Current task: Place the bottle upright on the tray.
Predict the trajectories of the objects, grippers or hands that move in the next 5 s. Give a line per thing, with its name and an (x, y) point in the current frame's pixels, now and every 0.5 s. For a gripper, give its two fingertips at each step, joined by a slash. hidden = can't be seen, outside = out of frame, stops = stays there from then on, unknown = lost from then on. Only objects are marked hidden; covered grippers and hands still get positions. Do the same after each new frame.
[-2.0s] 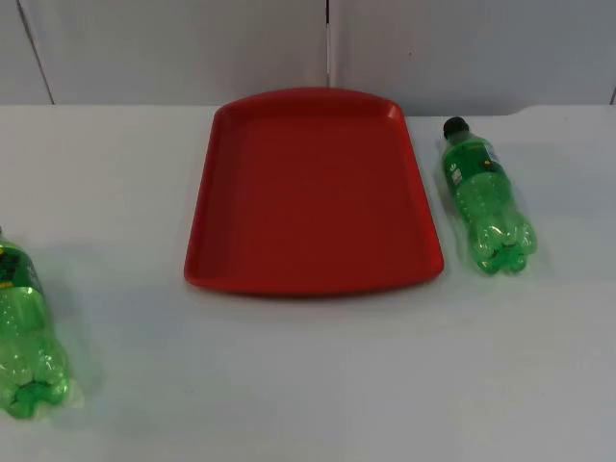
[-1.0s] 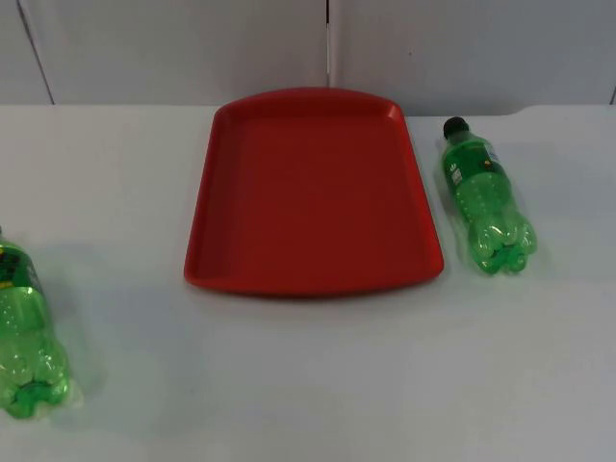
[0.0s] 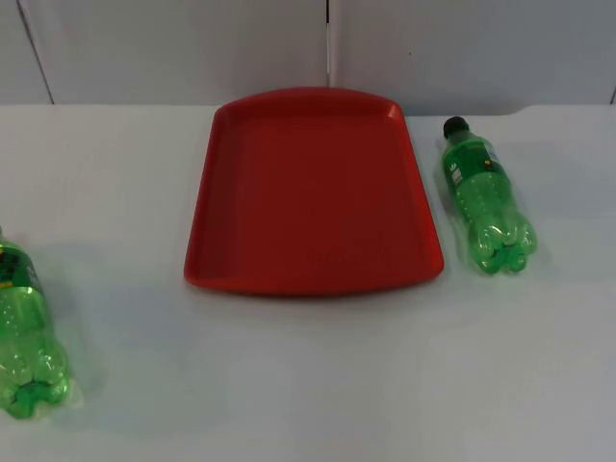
green plastic soda bottle: (21, 325) (21, 325) (21, 325) (21, 325) (21, 325) (21, 325) (21, 325) (21, 325) (22, 325) (23, 325) (23, 245)
robot's left gripper: outside outside outside/(10, 167) outside/(36, 221) outside/(40, 236) outside/(39, 259) outside/(46, 277) outside/(58, 276) outside/(37, 286) outside/(36, 288) outside/(43, 200)

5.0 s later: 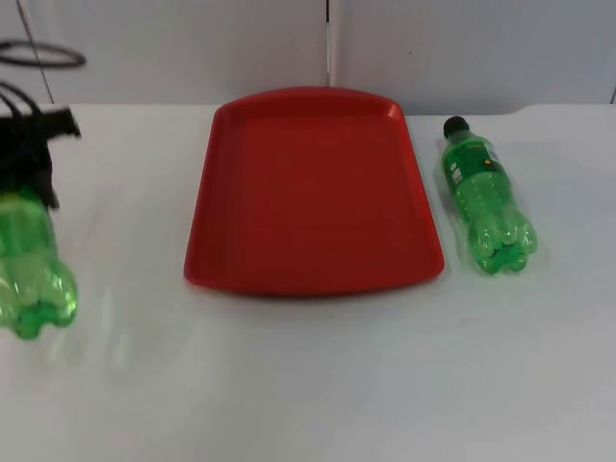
green plastic soda bottle: (23, 245) (10, 73) hidden hidden (200, 14) (246, 38) (266, 64) (276, 76) (280, 76) stops
robot's left gripper: outside/(43, 200) outside outside outside outside outside (256, 6)/(293, 11) (262, 20)/(299, 26) (266, 21)/(307, 30) (260, 21)/(314, 32) (258, 21)/(319, 34)

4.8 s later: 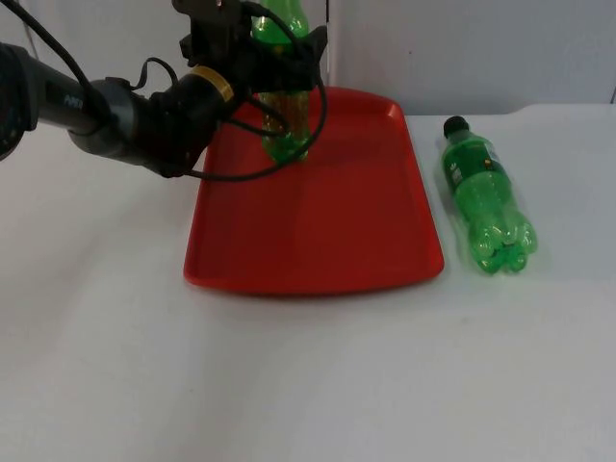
green plastic soda bottle: (283, 76) (280, 76) (277, 77) (274, 77) stops
robot's left gripper: (257, 21)/(316, 33) (278, 49)/(335, 61) (264, 58)/(322, 69) (232, 64)/(295, 73) (229, 85)/(294, 92) (223, 87)/(290, 95) (240, 126)/(305, 133) (229, 109)/(298, 116) (181, 99)/(262, 104) (107, 77)/(203, 83) (6, 96)/(121, 104)

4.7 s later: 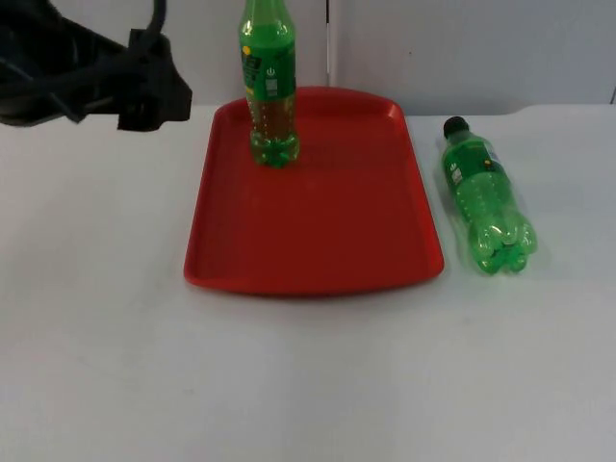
robot's left gripper: (71, 93)/(174, 100) outside/(77, 109) outside outside outside outside stops

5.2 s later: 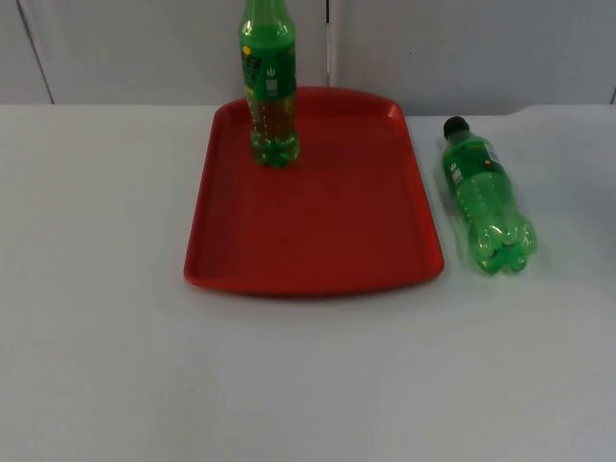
green plastic soda bottle: (486, 198) (486, 198) (486, 198) (486, 198) (486, 198) (486, 198) (486, 198) (488, 194) (490, 191) (529, 38) hidden
robot's right gripper: outside outside outside (480, 103)/(561, 111) (461, 124)/(538, 134) (449, 170)/(520, 173) (440, 184)/(508, 188) (442, 185)/(500, 191) (453, 172)/(489, 175) outside outside

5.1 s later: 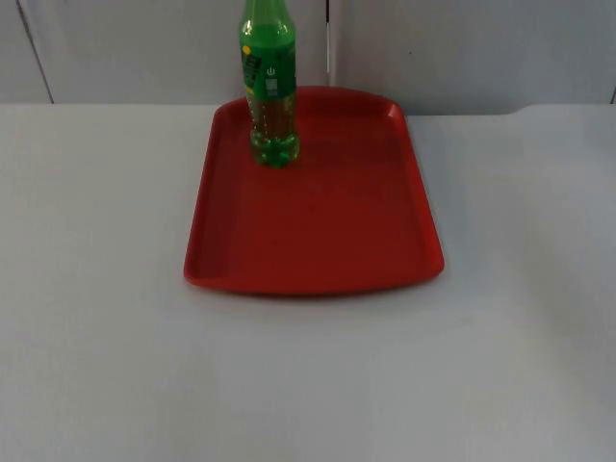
green plastic soda bottle: hidden hidden (549, 5) (531, 17) (424, 27) (359, 41) (321, 70) (307, 114) (306, 127) (308, 128) (313, 127)
robot's right gripper: outside outside outside outside outside outside outside (269, 96)/(299, 76) (270, 112)/(299, 92) (268, 114)/(297, 94) (266, 162)/(314, 128)

